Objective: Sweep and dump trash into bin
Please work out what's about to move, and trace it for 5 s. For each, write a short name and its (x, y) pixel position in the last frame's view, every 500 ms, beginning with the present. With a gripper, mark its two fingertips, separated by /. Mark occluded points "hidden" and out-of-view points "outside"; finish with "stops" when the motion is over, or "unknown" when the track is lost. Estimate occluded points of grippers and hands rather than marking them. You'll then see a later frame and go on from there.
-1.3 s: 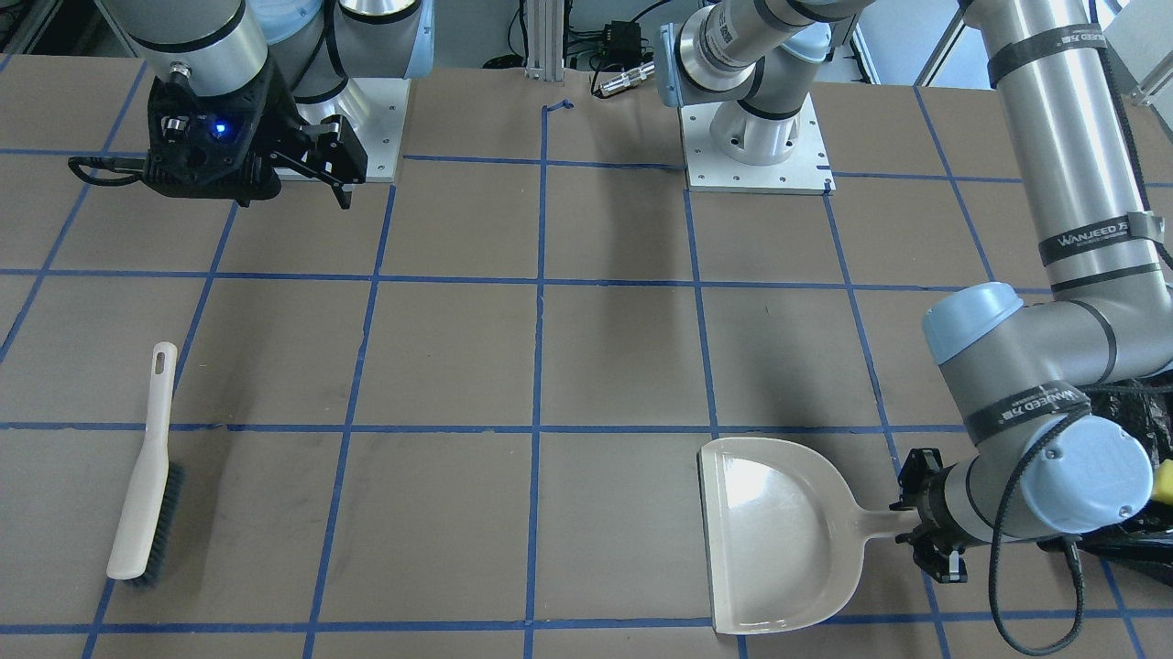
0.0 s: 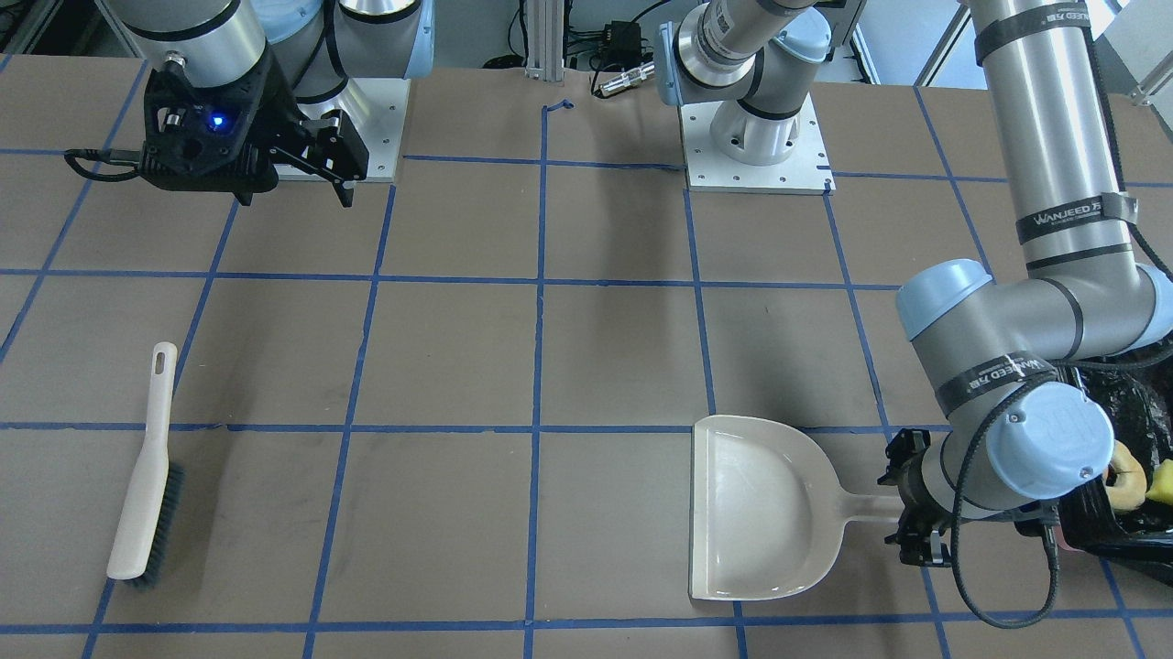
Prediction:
robot's left gripper: (886, 492)/(891, 532) (923, 482)/(938, 561) (1027, 465)/(1046, 549) (1137, 421)/(1149, 503) outside (1148, 340)/(1110, 393) (1081, 324)/(1015, 351) (1010, 287)/(927, 292) (901, 269)/(814, 260) (846, 246)/(756, 233) (833, 242)/(744, 228)
robot's right gripper: (347, 201)/(254, 199) (347, 200)/(254, 198) (355, 189)/(262, 189) (355, 188)/(261, 188) (327, 199)/(232, 197) (307, 204)/(213, 199) (319, 207)/(229, 202) stops

